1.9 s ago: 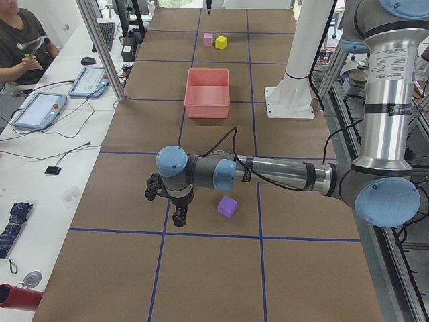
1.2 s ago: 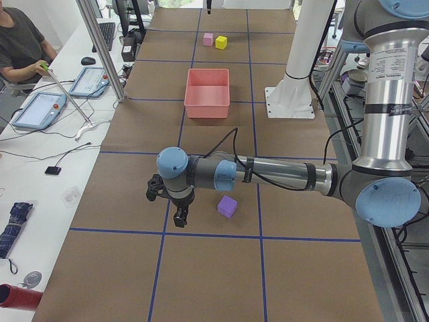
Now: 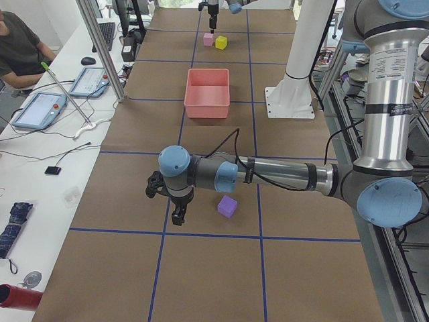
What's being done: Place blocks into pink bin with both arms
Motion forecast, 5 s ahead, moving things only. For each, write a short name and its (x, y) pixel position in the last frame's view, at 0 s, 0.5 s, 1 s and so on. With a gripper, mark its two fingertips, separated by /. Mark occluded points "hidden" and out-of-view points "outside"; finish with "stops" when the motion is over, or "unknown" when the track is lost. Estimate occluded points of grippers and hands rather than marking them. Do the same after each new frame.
yellow block: (221, 42) (221, 42) (221, 42) (221, 42) (221, 42) (221, 42) (220, 42) (218, 43) (216, 45) (212, 50) (209, 56)
robot's left gripper: (182, 221)/(189, 199) (181, 220)/(189, 198) (181, 220)/(189, 198) (181, 221)/(189, 199) (181, 221)/(189, 199) (181, 221)/(189, 199) (181, 221)/(189, 199) (181, 216)/(190, 195) (198, 221)/(205, 200) (208, 218)/(214, 198) (209, 217)/(215, 197)
robot's right gripper: (213, 34)/(215, 29) (216, 37)/(219, 32) (220, 40)/(223, 35) (222, 41)/(225, 36) (221, 42)/(225, 36) (221, 42)/(224, 37) (221, 44)/(224, 38) (221, 44)/(223, 40) (214, 43)/(216, 40) (203, 42)/(206, 40) (202, 53)/(206, 51)

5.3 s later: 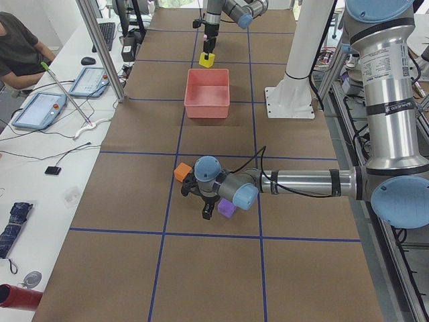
yellow block: (206, 60) (209, 71) (211, 83) (212, 91) stops
purple block: (227, 207) (227, 207) (227, 207) (227, 207) (227, 207) hidden hidden hidden (210, 89) (209, 93) (209, 97)
robot's left gripper: (210, 215)/(216, 196) (216, 212)/(222, 194) (222, 213)/(229, 195) (223, 214)/(230, 197) (224, 209)/(228, 198) (215, 164)/(215, 154) (205, 115)/(203, 105) (208, 91)/(205, 83) (212, 92)/(210, 84) stops
robot's right gripper: (207, 61)/(210, 59) (214, 72)/(217, 69) (215, 74)/(219, 69) (210, 68)/(215, 63) (203, 55)/(206, 49) (202, 38)/(202, 32) (203, 28)/(202, 22) (204, 23)/(205, 17) (206, 28)/(207, 23) (207, 37)/(210, 33) (209, 41)/(211, 36)

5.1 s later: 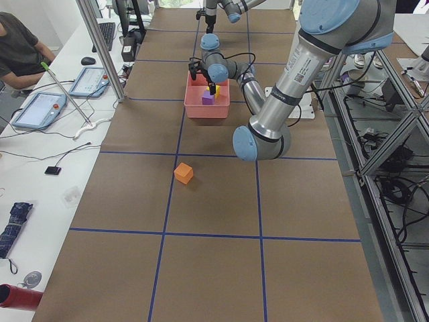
pink block: hidden hidden (196, 47) (198, 55) (201, 69) (203, 79) (203, 85) stops
orange block: (184, 173) (184, 173) (184, 173) (184, 173) (184, 173) (184, 173) (184, 173) (184, 173) (184, 173) (185, 169) (191, 151)
robot's left gripper: (212, 95)/(208, 82) (211, 95)/(208, 82) (208, 120)/(210, 106) (194, 147)/(198, 133) (186, 161)/(191, 146) (183, 165)/(190, 150) (179, 170)/(188, 156) (176, 171)/(187, 158) (175, 176)/(186, 163) (177, 179)/(187, 167) (186, 166)/(191, 157)
robot's right gripper: (209, 42)/(211, 37) (207, 41)/(209, 37) (198, 40)/(200, 37) (200, 60)/(204, 57) (203, 75)/(207, 72) (203, 77)/(207, 74) (203, 78)/(208, 74) (203, 78)/(209, 72) (202, 67)/(207, 62) (199, 58)/(205, 53) (195, 48)/(200, 43)

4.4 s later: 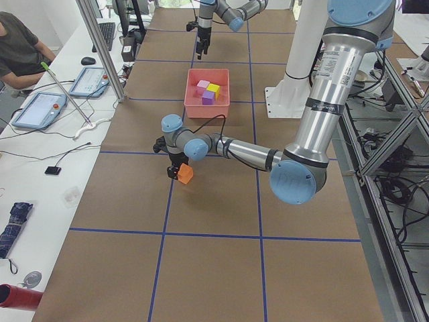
orange block: (184, 173) (189, 156) (194, 130) (198, 102) (207, 103) (217, 105) hidden hidden (217, 105) stops
robot's left gripper: (176, 179)/(186, 166) (183, 173)/(189, 164) (190, 134)/(193, 124) (202, 97)/(202, 87) (213, 97)/(214, 85) (211, 106)/(212, 92) (201, 143)/(206, 127) (188, 198)/(196, 178) (186, 223)/(192, 201) (188, 222)/(191, 199) (190, 216)/(193, 194)
robot's right gripper: (200, 60)/(206, 55) (196, 51)/(202, 46) (195, 39)/(199, 34) (199, 36)/(202, 31) (199, 36)/(202, 31) (199, 36)/(203, 31) (202, 27)/(204, 21) (212, 13)/(211, 7) (217, 10)/(216, 5) stops

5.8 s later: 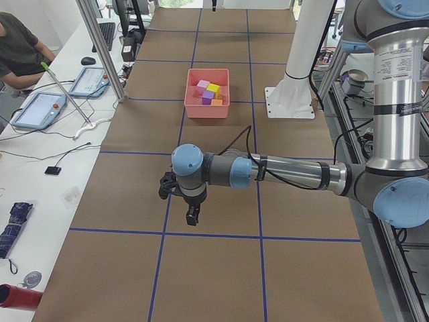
robot's left gripper: (195, 222)/(201, 199) (195, 223)/(199, 200) (195, 223)/(199, 200) (191, 220)/(196, 198) (191, 218)/(197, 195) (191, 216)/(197, 194) (192, 222)/(197, 199) (191, 229)/(196, 206) stops

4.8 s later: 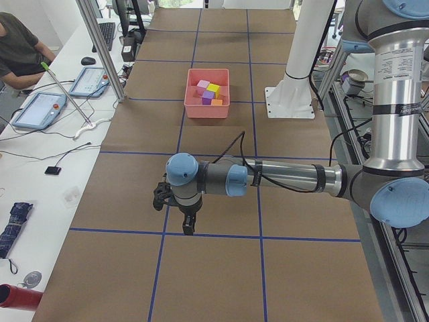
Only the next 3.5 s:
robot's left gripper: (192, 230)/(196, 207) (190, 229)/(195, 206) (189, 229)/(194, 205) (189, 230)/(194, 206) (190, 230)/(194, 207) (190, 233)/(192, 209) (190, 235)/(192, 211) (189, 245)/(191, 221)

